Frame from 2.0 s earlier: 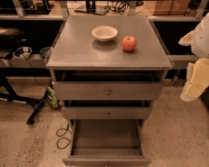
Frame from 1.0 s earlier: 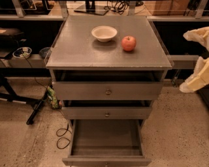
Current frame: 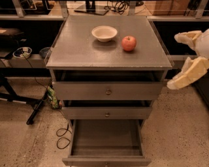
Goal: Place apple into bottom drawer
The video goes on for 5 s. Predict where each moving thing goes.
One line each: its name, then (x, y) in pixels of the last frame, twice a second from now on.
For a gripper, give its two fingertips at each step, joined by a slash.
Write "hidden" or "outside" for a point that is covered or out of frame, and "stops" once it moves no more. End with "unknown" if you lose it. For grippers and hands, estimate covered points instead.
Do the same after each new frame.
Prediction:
robot gripper: (169, 85)/(176, 38) (155, 81)/(167, 34) (151, 81)/(165, 34) (137, 68)/(150, 27) (128, 59)/(141, 23) (126, 57)/(143, 26) (125, 57)/(144, 26) (123, 53)/(141, 24) (121, 50)/(138, 22) (121, 46)/(137, 19) (123, 46)/(139, 19)

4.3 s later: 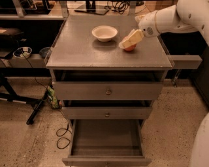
robot gripper: (120, 46)/(136, 18) (123, 46)/(138, 19) (126, 46)/(141, 21) (128, 47)/(142, 23) (127, 49)/(140, 26) (124, 50)/(136, 29) (122, 51)/(134, 31) (121, 50)/(131, 33) (121, 46)/(126, 37) (121, 47)/(126, 37) (122, 46)/(127, 36)

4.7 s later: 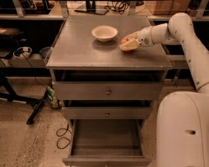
red apple: (127, 45) (129, 42) (131, 40) (134, 38) (138, 42) (137, 44) (138, 45) (143, 49) (142, 54) (141, 58) (143, 66)
robot gripper: (121, 47)/(126, 37) (123, 45)/(127, 35) (125, 43)/(128, 32) (127, 43)/(130, 31) (132, 48)/(132, 35) (132, 49)/(131, 36) (133, 51)/(132, 37) (135, 55)/(137, 41) (134, 60)/(136, 45) (133, 64)/(136, 49) (134, 71)/(139, 56)

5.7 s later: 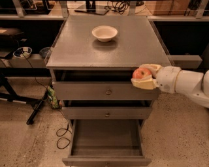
red apple: (142, 77) (139, 88) (138, 91) (138, 102) (138, 112) (137, 117) (136, 121) (134, 123) (131, 129) (128, 131) (124, 132)
robot gripper: (132, 81)/(140, 68) (130, 92)/(138, 79) (129, 94)/(137, 82) (129, 105)/(137, 93) (129, 114)/(137, 103) (128, 120)/(136, 109) (128, 122)/(136, 111) (126, 125)/(134, 115) (123, 130)/(130, 122) (120, 133)/(127, 124) (117, 134)/(123, 126)

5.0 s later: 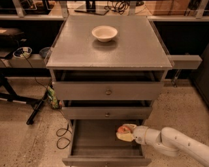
red apple: (124, 132) (122, 133) (120, 133) (120, 135) (120, 136) (119, 136) (119, 137) (117, 138) stops
robot gripper: (117, 134)/(123, 126) (116, 135)/(122, 127) (114, 135)/(120, 128) (114, 136)/(120, 129) (113, 136)/(119, 130) (113, 137)/(119, 131) (112, 138)/(118, 132) (111, 139)/(117, 134) stops

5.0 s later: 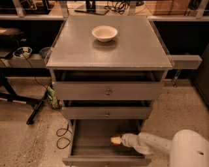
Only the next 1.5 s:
red apple: (117, 140) (123, 143) (130, 147) (134, 149)
robot gripper: (111, 140)/(117, 135) (111, 141)/(120, 134) (110, 141)/(123, 134) (110, 142)/(126, 133)

